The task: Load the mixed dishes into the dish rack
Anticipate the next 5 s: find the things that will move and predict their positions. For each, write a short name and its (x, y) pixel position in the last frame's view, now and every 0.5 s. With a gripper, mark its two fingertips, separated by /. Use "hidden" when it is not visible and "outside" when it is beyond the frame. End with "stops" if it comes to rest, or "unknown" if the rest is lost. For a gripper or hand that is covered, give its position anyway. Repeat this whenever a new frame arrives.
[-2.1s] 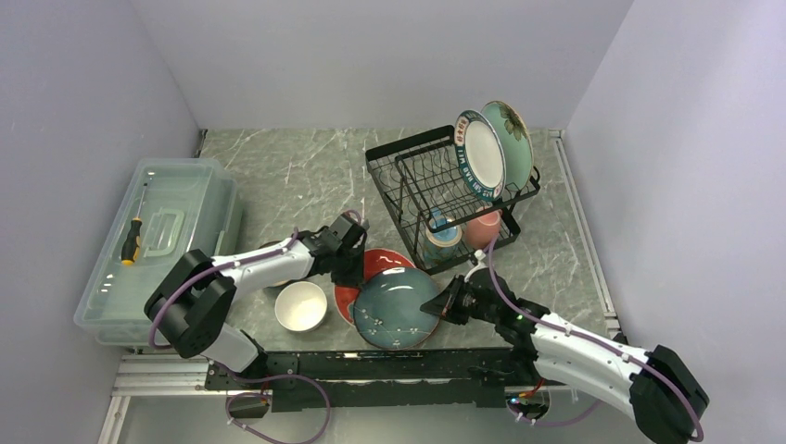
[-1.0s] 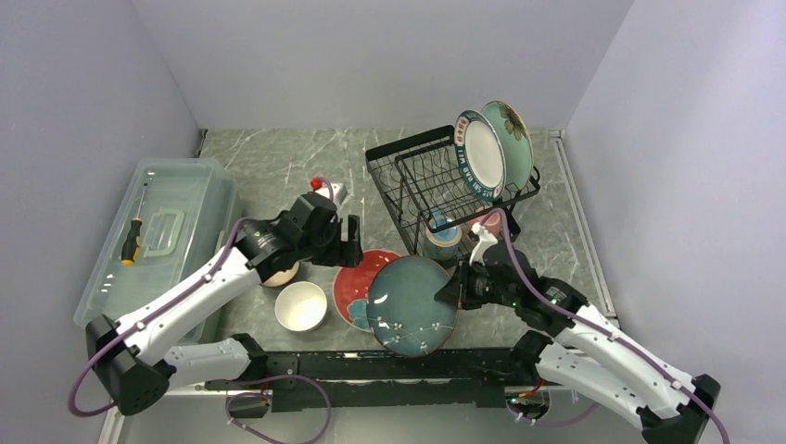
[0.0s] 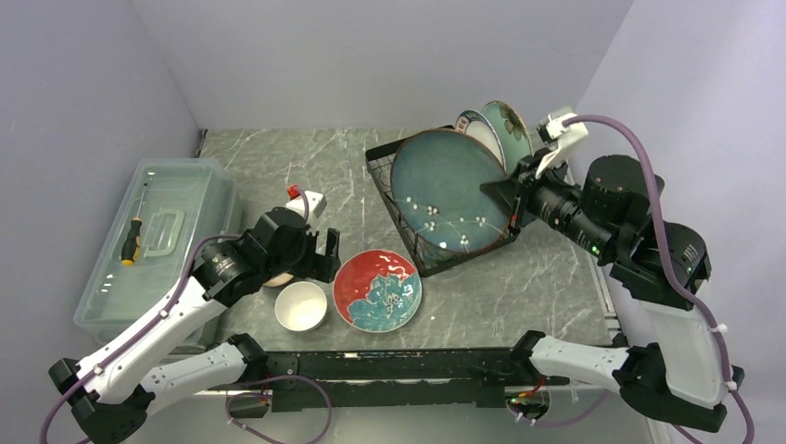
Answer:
dark teal plate: (451, 190) (445, 161) (445, 145) (442, 141) (441, 143) (443, 145) (444, 151) (451, 157) stops
robot's right gripper: (485, 184)/(486, 183) (473, 147)/(475, 146) (473, 129)/(475, 128) (465, 134)/(467, 133) (467, 135)/(469, 134) (468, 138)/(470, 137) (468, 146)/(469, 145) (475, 153)/(477, 153) stops

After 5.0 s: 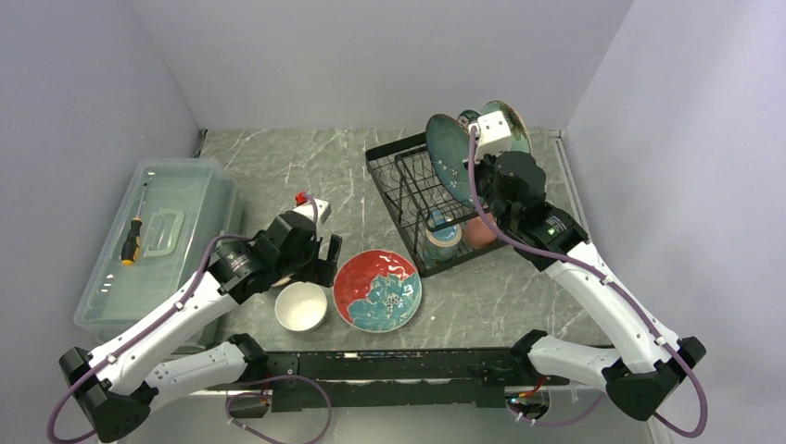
robot's left gripper: (299, 259)/(335, 270) (299, 259)/(335, 270) (299, 259)/(335, 270) (300, 260)/(336, 271) (306, 261)/(342, 271) (323, 261)/(357, 268) (329, 270)/(348, 271) (330, 273)/(338, 273) (335, 275)/(337, 275) stops
robot's right gripper: (478, 158)/(479, 157) (471, 155)/(484, 152) (475, 143)/(496, 139) (474, 161)/(497, 156) (459, 224)/(477, 220) (442, 275)/(457, 275) (431, 289)/(444, 294) (425, 291)/(437, 296) (422, 293)/(435, 299) (420, 295)/(434, 302) (414, 296)/(427, 303)

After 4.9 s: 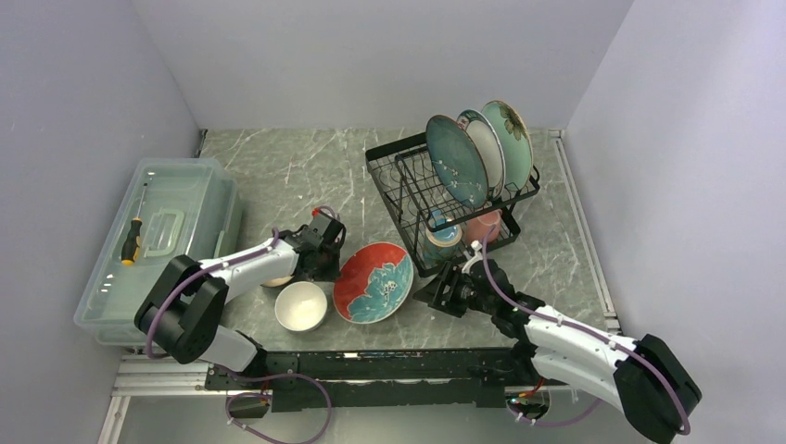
red plate with teal flower: (373, 283) (374, 283) (375, 283) (376, 284) (377, 284) (380, 289) (389, 292) (390, 276) (390, 224) (401, 170) (416, 139)
robot's left gripper: (336, 279)/(336, 279) (336, 279)/(336, 279) (336, 279)/(336, 279) (337, 280)/(337, 280) (336, 282)/(336, 282) (334, 285)/(338, 284) (321, 262)/(347, 261) (297, 244)/(334, 247) (288, 252)/(325, 256) stops
robot's right gripper: (415, 295)/(428, 303) (423, 285)/(436, 292) (409, 283)/(423, 289) (392, 286)/(406, 291) (397, 291)/(400, 292) (403, 295)/(404, 295) (418, 298)/(419, 298) (420, 279)/(421, 278) (428, 223)/(429, 222) (439, 173)/(440, 172) (456, 142)/(457, 142)

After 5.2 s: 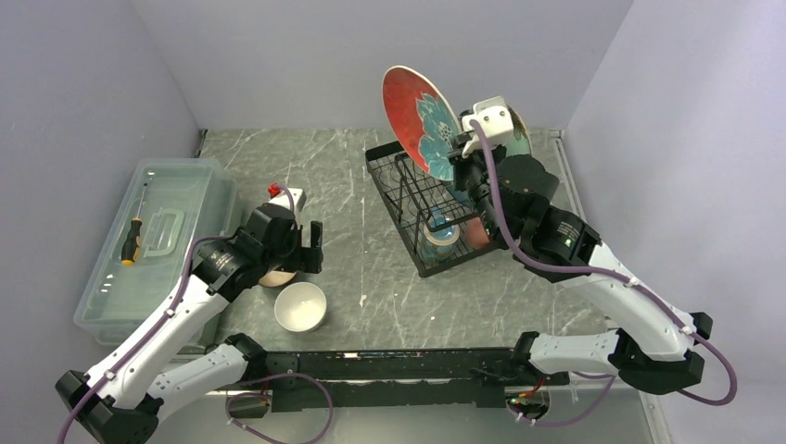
red plate with teal flower: (424, 124) (418, 135) (419, 140) (420, 149) (423, 153) (426, 156) (428, 159) (430, 162) (431, 168) stops
robot's right gripper: (456, 137)/(458, 137) (450, 147)/(452, 147) (449, 155)/(450, 154) (448, 163)/(450, 163) (455, 165)/(456, 164) (457, 171)/(458, 170) (457, 173)/(458, 173) (456, 177)/(457, 177) (455, 183)/(456, 183) (456, 185)/(457, 185) (451, 183)/(466, 182)

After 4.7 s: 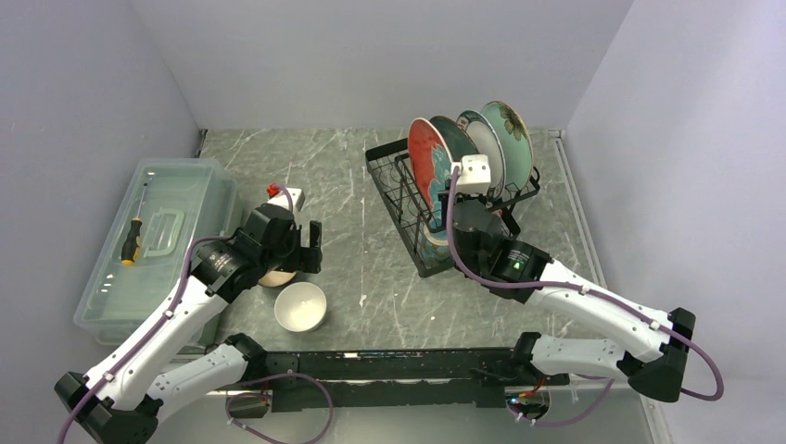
robot's right gripper: (453, 185)/(457, 185) (446, 180)/(472, 179) (464, 157)/(496, 158) (454, 187)/(483, 181) (446, 223)/(473, 215) (438, 256)/(465, 249) (423, 276)/(445, 270) (400, 278)/(424, 269) (393, 244)/(414, 242) (399, 235)/(420, 235) (404, 227)/(420, 228)

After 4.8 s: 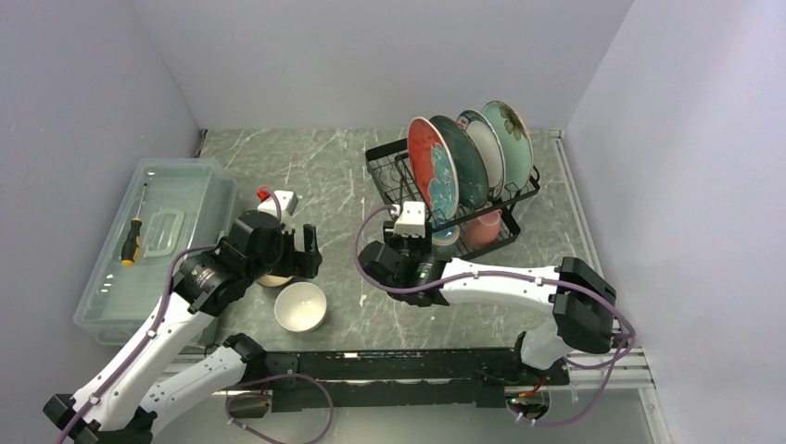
dark teal plate: (458, 161) (459, 162) (459, 163) (463, 166) (484, 177) (498, 184) stops
red plate with teal flower: (432, 169) (432, 171) (432, 172) (437, 176) (462, 188) (480, 196) stops
black wire dish rack: (450, 199) (449, 200) (449, 200) (449, 202) (457, 209) (462, 213) stops
white plate with patterned teal rim: (480, 156) (480, 156) (480, 157) (482, 158) (498, 162) (509, 164) stops
light green flower plate: (506, 146) (506, 146) (506, 147) (507, 147) (517, 148) (524, 148) stops
blue mug: (442, 235) (442, 236) (442, 237) (445, 241) (468, 248) (484, 253) stops
pink cup: (483, 228) (482, 229) (482, 229) (485, 229) (501, 229) (512, 229) (513, 228) (513, 228) (513, 228) hidden hidden
robot's right gripper: (403, 230)/(422, 231) (412, 225)/(419, 225) (412, 223)/(412, 223) (423, 235)/(423, 235) (463, 255)/(463, 255) (469, 256)/(479, 258) (461, 260)/(479, 263) (426, 277)/(446, 276) (388, 259)/(411, 256) (361, 227)/(383, 219) (366, 218)/(385, 208)

